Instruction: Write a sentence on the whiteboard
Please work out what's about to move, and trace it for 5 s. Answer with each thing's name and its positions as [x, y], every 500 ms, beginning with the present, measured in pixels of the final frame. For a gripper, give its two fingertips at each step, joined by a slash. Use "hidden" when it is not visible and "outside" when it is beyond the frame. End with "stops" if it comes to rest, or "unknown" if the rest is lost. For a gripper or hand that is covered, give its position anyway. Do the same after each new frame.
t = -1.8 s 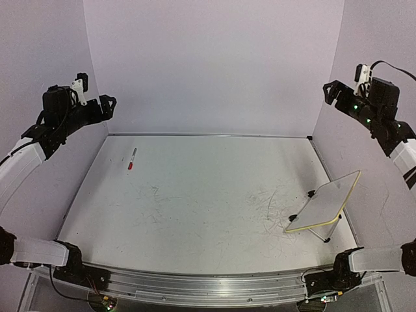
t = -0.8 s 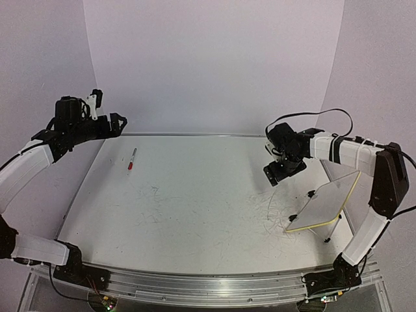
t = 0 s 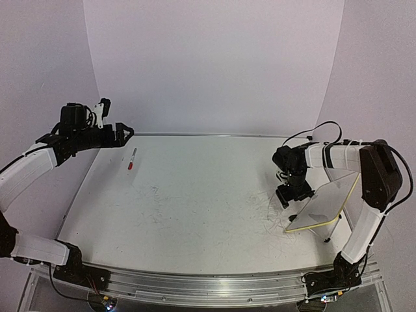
yellow-framed whiteboard: [323, 203] [323, 205] [322, 208] [321, 213] [315, 220] [304, 218] [292, 211] [286, 207] stops
metal easel stand with black feet: [317, 214] [317, 214] [317, 214] [318, 214] [314, 214] [305, 212] [293, 208] [286, 207] stops
left gripper: [134, 132]/[131, 129] [135, 135]/[132, 133] [136, 137]/[132, 135] [135, 138]/[132, 136] [135, 138]/[132, 136] [137, 139]/[134, 137] [142, 144]/[139, 142] [146, 149]/[144, 146] [153, 154]/[150, 151] [164, 160]/[162, 156] [173, 164]/[171, 161]
right gripper: [285, 207]/[304, 196] [286, 213]/[303, 204] [287, 217]/[302, 209] [289, 218]/[298, 212] [288, 217]/[294, 212] [280, 214]/[285, 211] [265, 213]/[270, 210] [252, 212]/[262, 205] [244, 203]/[258, 193] [259, 162]/[269, 154] [297, 168]/[311, 168]

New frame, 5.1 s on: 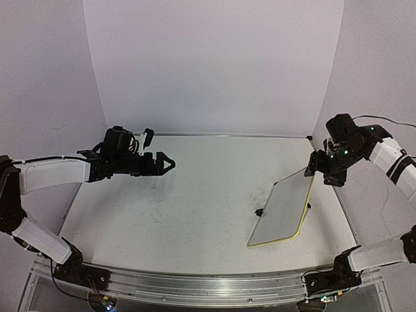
yellow-framed whiteboard: [283, 207] [281, 206] [284, 202] [288, 194] [291, 193] [274, 192] [258, 191] [244, 191] [239, 192] stops
metal easel stand with black feet: [285, 207] [285, 207] [286, 207] [286, 207] [286, 207] [269, 205] [253, 203] [238, 201] [235, 203] stops
left gripper: [175, 165]/[173, 162] [172, 161]/[170, 157] [171, 163]/[168, 160] [171, 163]/[168, 160] [172, 164]/[169, 161] [171, 163]/[169, 160] [171, 162]/[168, 159] [174, 161]/[172, 158] [194, 158]/[192, 154] [207, 156]/[205, 152] [213, 160]/[211, 157]
right gripper: [307, 175]/[324, 179] [299, 189]/[312, 190] [306, 181]/[312, 184] [309, 172]/[315, 174] [308, 171]/[315, 173] [286, 173]/[292, 173] [264, 174]/[270, 174] [248, 174]/[254, 172] [260, 164]/[266, 159] [270, 180]/[275, 175] [272, 195]/[275, 191]

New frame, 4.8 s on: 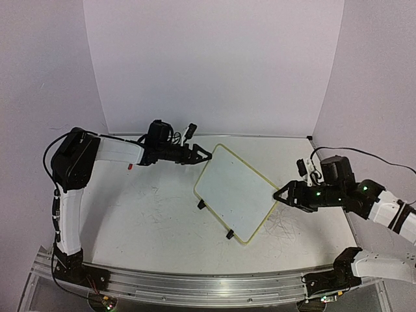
yellow-framed whiteboard: [237, 193] [238, 193] [237, 189] [237, 187] [237, 187] [240, 185] [239, 185] [239, 185] [239, 184] [237, 182] [229, 180]
metal easel stand with black feet: [233, 203] [233, 203] [233, 202] [233, 201] [233, 201] [237, 199] [239, 199] [239, 198] [239, 198] [237, 196] [231, 194]
left gripper: [212, 157]/[210, 154] [215, 166]/[213, 162] [203, 179]/[201, 175] [203, 198]/[201, 194] [211, 209]/[208, 205] [215, 215]/[211, 209] [216, 219]/[212, 214] [210, 210]/[205, 206] [200, 198]/[193, 195] [185, 188]/[178, 185] [177, 182]/[170, 179]
right gripper: [273, 197]/[277, 193] [269, 190]/[272, 187] [264, 180]/[267, 177] [268, 165]/[271, 162] [297, 144]/[303, 141] [301, 146]/[309, 138] [267, 168]/[276, 159] [258, 202]/[267, 195] [253, 227]/[262, 222] [252, 223]/[260, 219] [253, 215]/[259, 212]

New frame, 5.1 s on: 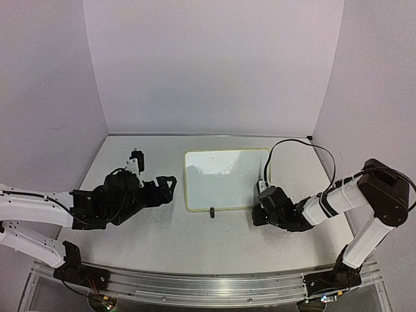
left gripper: [176, 180]/[169, 177] [174, 190]/[168, 187] [182, 193]/[176, 189] [192, 195]/[185, 189] [197, 194]/[190, 188] [196, 188]/[190, 183] [186, 179]/[180, 173] [176, 170]/[170, 164] [161, 165]/[151, 161] [145, 159]/[131, 159] [136, 157]/[130, 157]
right gripper: [254, 213]/[259, 210] [247, 210]/[256, 208] [248, 210]/[257, 207] [250, 210]/[258, 206] [250, 210]/[257, 206] [249, 207]/[257, 204] [251, 199]/[259, 195] [254, 190]/[262, 186] [259, 187]/[267, 184] [264, 185]/[272, 182] [261, 183]/[269, 181]

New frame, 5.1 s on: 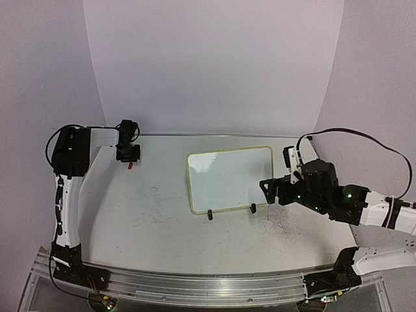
white marker pen: [133, 157] [125, 152] [149, 148] [190, 183] [210, 199] [213, 203] [214, 203] [215, 202] [219, 202] [222, 201] [246, 179]
red marker cap: [130, 166] [123, 162] [142, 163] [174, 196] [191, 211] [193, 214] [193, 214] [194, 213] [197, 212] [200, 211] hidden
left gripper: [135, 157]/[131, 157] [127, 151]/[122, 151] [150, 152]/[147, 149] [188, 187]/[186, 183] [207, 204]/[206, 199] [210, 207]/[209, 203] [209, 209]/[207, 203] [208, 215]/[202, 204] [207, 214]/[204, 207] [209, 212]/[207, 207] [169, 195]/[168, 192]
right gripper: [259, 183]/[268, 181] [262, 173]/[270, 169] [253, 170]/[258, 166] [229, 184]/[231, 179] [214, 195]/[215, 190] [210, 203]/[210, 199] [211, 204]/[210, 201] [212, 204]/[212, 201] [215, 204]/[215, 200] [218, 203]/[217, 200] [244, 180]/[245, 176]

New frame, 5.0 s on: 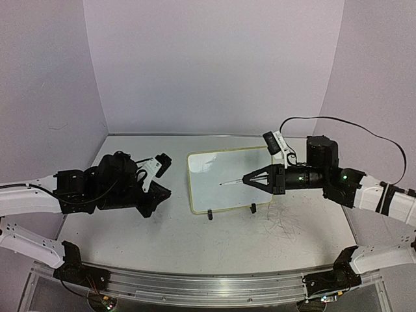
white marker pen: [244, 181] [265, 161] [274, 155] [281, 153] [283, 154] [283, 157] [285, 158] [287, 158] [285, 165] [271, 164] [269, 159]
left gripper: [171, 194]/[170, 191] [150, 207]/[146, 205] [150, 212]/[145, 211] [147, 215]/[143, 214] [147, 216]/[141, 215] [151, 215]/[138, 213] [152, 202]/[140, 200] [152, 174]/[146, 170] [167, 158]/[164, 154] [177, 160]/[175, 156] [185, 168]/[184, 165]
right gripper: [243, 181]/[243, 177] [263, 162]/[264, 159] [272, 156]/[274, 153] [280, 155]/[281, 151] [281, 155]/[283, 152] [282, 158]/[283, 154] [283, 160]/[284, 156] [285, 159]/[287, 156] [283, 166]/[285, 163] [268, 165]/[270, 162] [267, 160]/[268, 156]

